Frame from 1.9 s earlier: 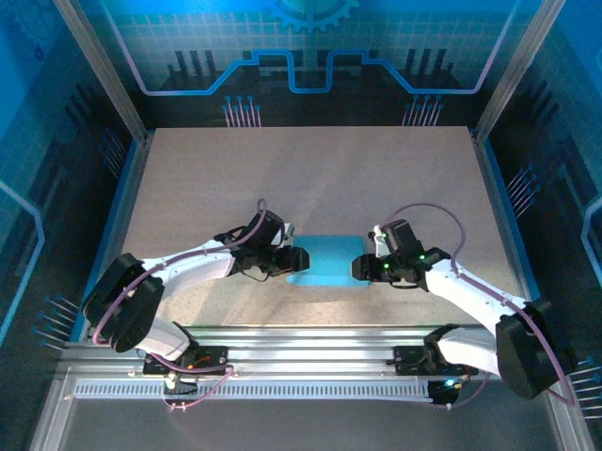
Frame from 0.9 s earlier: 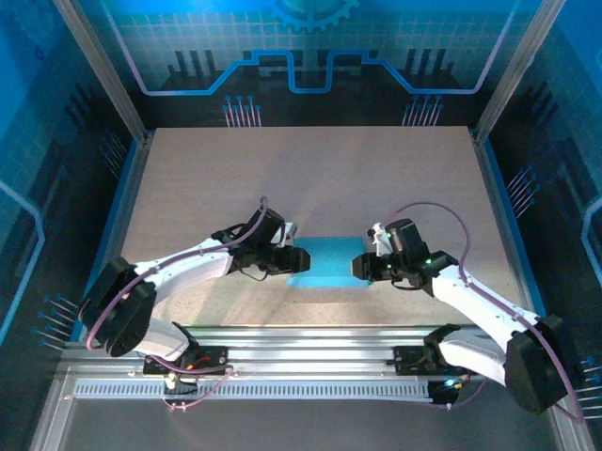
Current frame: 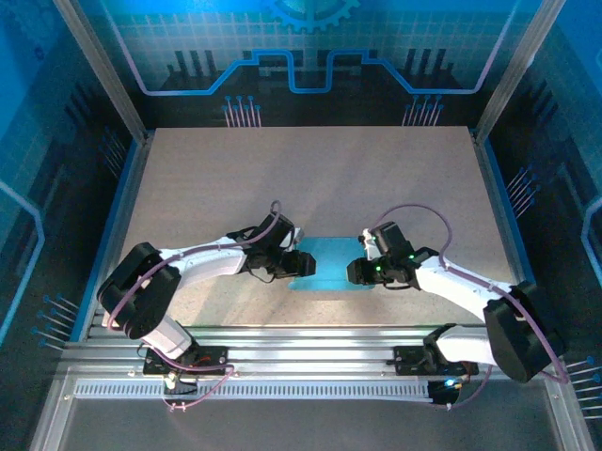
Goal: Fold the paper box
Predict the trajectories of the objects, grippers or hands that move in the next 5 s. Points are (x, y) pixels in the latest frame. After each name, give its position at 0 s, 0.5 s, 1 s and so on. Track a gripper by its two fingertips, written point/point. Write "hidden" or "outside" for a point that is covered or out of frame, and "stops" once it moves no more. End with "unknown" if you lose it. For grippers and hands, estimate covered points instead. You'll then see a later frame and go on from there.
robot's left gripper: (298, 273)/(313, 272) (295, 265)/(313, 265) (283, 258)/(311, 252) (281, 255)/(310, 254) (278, 269)/(307, 267) (280, 271)/(309, 269) (281, 270)/(310, 268) (284, 272)/(312, 269) (284, 273)/(312, 270) (288, 272)/(315, 268) (292, 272)/(319, 268)
robot's right gripper: (349, 274)/(359, 273) (347, 266)/(359, 264) (340, 256)/(366, 254) (349, 256)/(377, 256) (351, 270)/(378, 271) (348, 273)/(375, 275) (347, 272)/(374, 274) (344, 271)/(370, 273) stops

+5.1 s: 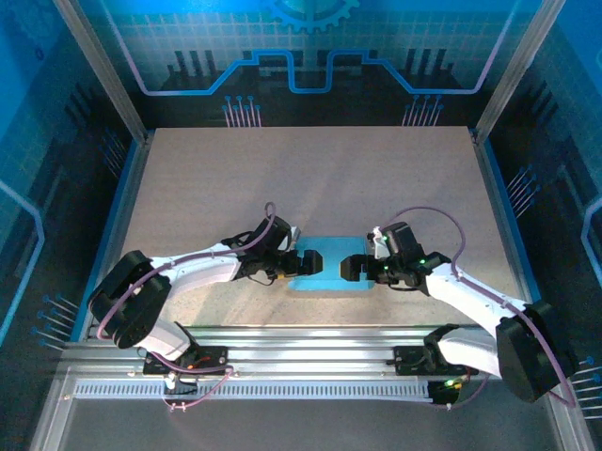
robot's left gripper: (293, 271)/(320, 268) (293, 271)/(320, 268) (293, 271)/(320, 267) (293, 269)/(320, 266) (292, 269)/(320, 266) (293, 269)/(320, 266) (294, 267)/(320, 263) (297, 260)/(323, 253) (291, 270)/(320, 263) stops

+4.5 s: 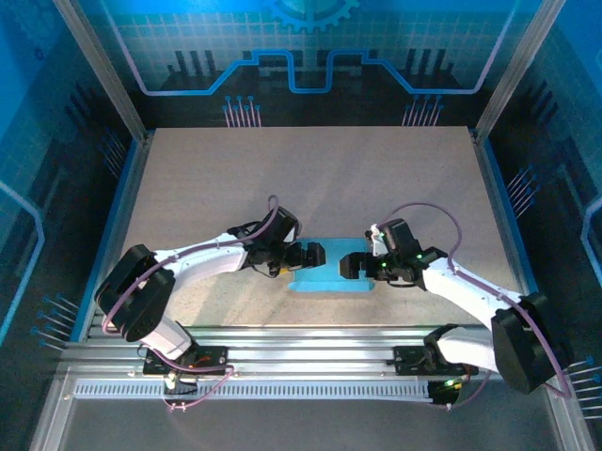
light blue paper box: (331, 266) (332, 265) (332, 264) (336, 262) (338, 261) (340, 263) (343, 265) stops
robot's left gripper: (293, 267)/(321, 262) (293, 269)/(321, 263) (295, 266)/(324, 261) (298, 261)/(325, 255) (300, 254)/(326, 244) (301, 257)/(327, 244) (304, 256)/(330, 242) (307, 262)/(332, 246) (306, 263)/(330, 245) (306, 259)/(329, 240) (306, 256)/(329, 237)
robot's right gripper: (343, 268)/(370, 269) (343, 270)/(369, 271) (342, 269)/(368, 270) (346, 268)/(373, 269) (350, 261)/(378, 265) (352, 256)/(380, 262) (356, 253)/(385, 261) (358, 256)/(388, 265) (357, 256)/(387, 266) (357, 253)/(386, 263) (359, 245)/(388, 257)

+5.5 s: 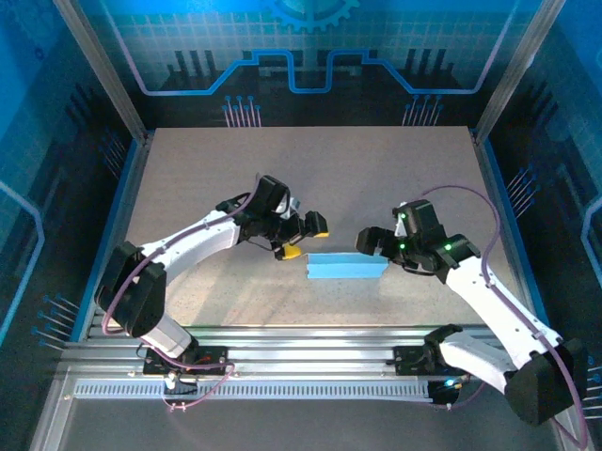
robot's left gripper: (301, 251)/(326, 235) (277, 241)/(302, 240) (281, 248)/(304, 256) (296, 245)/(314, 252) (295, 249)/(308, 256) (297, 250)/(307, 256) (298, 249)/(308, 254) (296, 251)/(306, 256) (296, 251)/(307, 256) (299, 251)/(308, 256) (301, 251)/(307, 254)
robot's right gripper: (361, 243)/(391, 252) (374, 248)/(401, 246) (380, 254)/(404, 252) (384, 254)/(401, 253) (386, 254)/(399, 253) (388, 254)/(398, 254) (391, 260)/(402, 260) (389, 258)/(399, 258) (387, 258)/(398, 257) stops

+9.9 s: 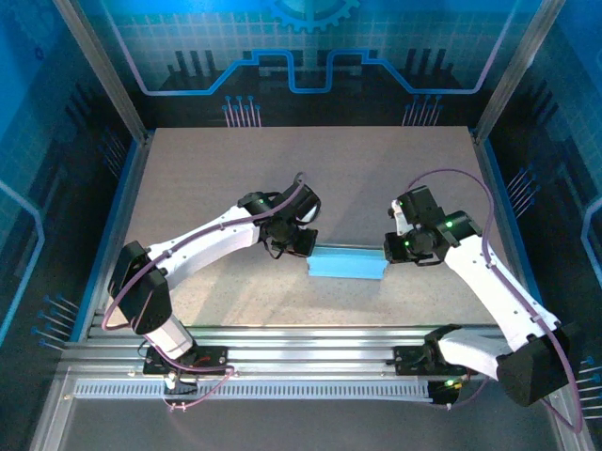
robot's left gripper: (306, 251)/(307, 251) (307, 254)/(309, 255) (305, 255)/(307, 255) (307, 253)/(308, 254) (309, 254)/(310, 254) (309, 251)/(312, 253) (308, 251)/(313, 252) (314, 250)/(322, 253) (336, 254)/(344, 257) (344, 253)/(352, 256) (343, 256)/(352, 260)

